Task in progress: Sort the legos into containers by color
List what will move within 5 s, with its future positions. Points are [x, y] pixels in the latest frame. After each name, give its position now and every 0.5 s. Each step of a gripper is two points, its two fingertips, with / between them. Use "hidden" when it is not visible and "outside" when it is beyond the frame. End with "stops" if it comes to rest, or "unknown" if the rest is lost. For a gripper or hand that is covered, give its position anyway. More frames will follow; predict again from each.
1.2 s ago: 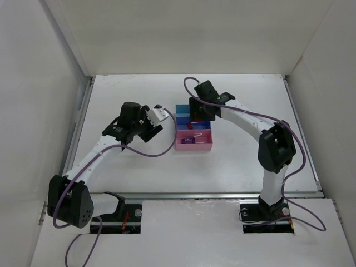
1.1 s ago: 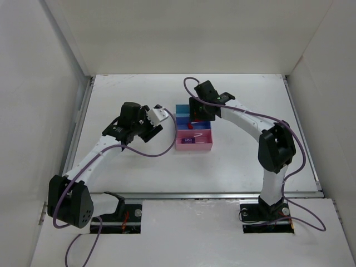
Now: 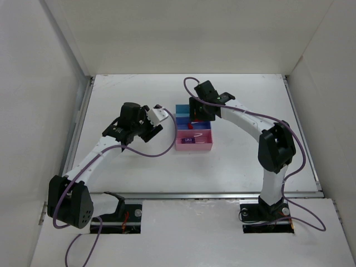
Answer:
red lego: [197, 120] [197, 120] [196, 122] [196, 125] [196, 127] [196, 128] hidden hidden hidden hidden hidden
robot's left gripper: [147, 121]/[154, 131] [147, 121]/[155, 131] [147, 120]/[155, 131] [147, 120]/[155, 131] [158, 108]/[165, 119] [179, 109]/[183, 122] [193, 124]/[193, 137] [191, 125]/[193, 137] [191, 126]/[192, 138] [190, 129]/[191, 141] [191, 133]/[192, 146]
robot's right gripper: [191, 120]/[204, 120] [191, 120]/[204, 120] [190, 123]/[203, 122] [188, 123]/[205, 123] [196, 106]/[213, 107] [220, 102]/[238, 106] [222, 107]/[239, 111] stops

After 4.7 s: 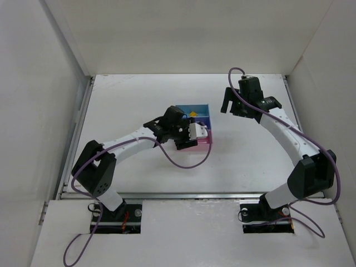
robot's left gripper: [190, 132]/[192, 144] [190, 133]/[192, 146] [190, 132]/[191, 145] [189, 129]/[191, 141] [185, 125]/[190, 136] [184, 122]/[194, 129] [184, 135]/[195, 141] [184, 134]/[195, 140] [183, 131]/[199, 140] [164, 105]/[184, 115] [90, 128]/[111, 124]
robot's right gripper: [223, 109]/[240, 113] [222, 109]/[240, 113] [222, 109]/[240, 113] [222, 109]/[240, 113] [222, 110]/[240, 114] [222, 112]/[240, 115] [225, 116]/[243, 120] [226, 116]/[244, 120] [225, 117]/[243, 120] [236, 108]/[256, 113] [267, 91]/[288, 101]

